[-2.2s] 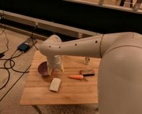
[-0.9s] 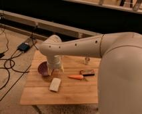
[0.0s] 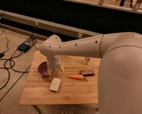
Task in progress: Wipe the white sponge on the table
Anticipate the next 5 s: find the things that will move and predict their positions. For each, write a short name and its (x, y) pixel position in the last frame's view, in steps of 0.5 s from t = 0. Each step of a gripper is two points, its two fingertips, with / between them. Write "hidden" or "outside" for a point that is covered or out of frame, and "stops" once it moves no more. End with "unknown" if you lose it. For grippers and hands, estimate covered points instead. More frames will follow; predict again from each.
robot's right gripper: (50, 75)/(64, 74) (50, 75)/(64, 74) (50, 75)/(64, 74) (48, 77)/(61, 75) (43, 81)/(56, 78) (47, 83)/(59, 80) (45, 85)/(58, 83) (45, 86)/(57, 83) (45, 86)/(57, 83) (45, 86)/(57, 83) (46, 84)/(58, 82)

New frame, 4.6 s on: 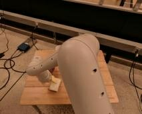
robot's right gripper: (45, 86)/(57, 83) (46, 84)/(59, 82) (47, 84)/(59, 82) (47, 84)/(59, 81) (47, 85)/(59, 82) (48, 85)/(60, 82) (48, 85)/(60, 82) (49, 85)/(60, 82) (49, 85)/(60, 82) (53, 84)/(57, 83) (56, 84)/(56, 83)

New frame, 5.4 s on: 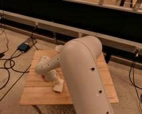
white rectangular sponge: (59, 85) (61, 85) (59, 83) (53, 83) (48, 86) (50, 91) (54, 92) (58, 92) (62, 89) (62, 85) (58, 83)
robot's right gripper: (58, 84)/(58, 84) (60, 84)/(61, 84) (58, 82)/(59, 82) (51, 81)/(52, 81) (45, 87)/(46, 87) (48, 90)/(49, 90) (53, 91)/(54, 91) (57, 91)/(58, 91) (61, 87)/(62, 87) (62, 82)/(63, 82) (57, 80)/(58, 80)

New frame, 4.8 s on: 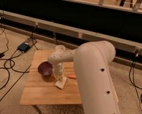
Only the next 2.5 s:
white rectangular sponge: (61, 82) (55, 84) (50, 89) (53, 94) (58, 96) (62, 93)
robot's right gripper: (59, 81)/(60, 81) (53, 81)/(54, 81) (47, 89)/(48, 88) (51, 95)/(52, 94) (57, 96)/(58, 96) (63, 91)/(64, 91)

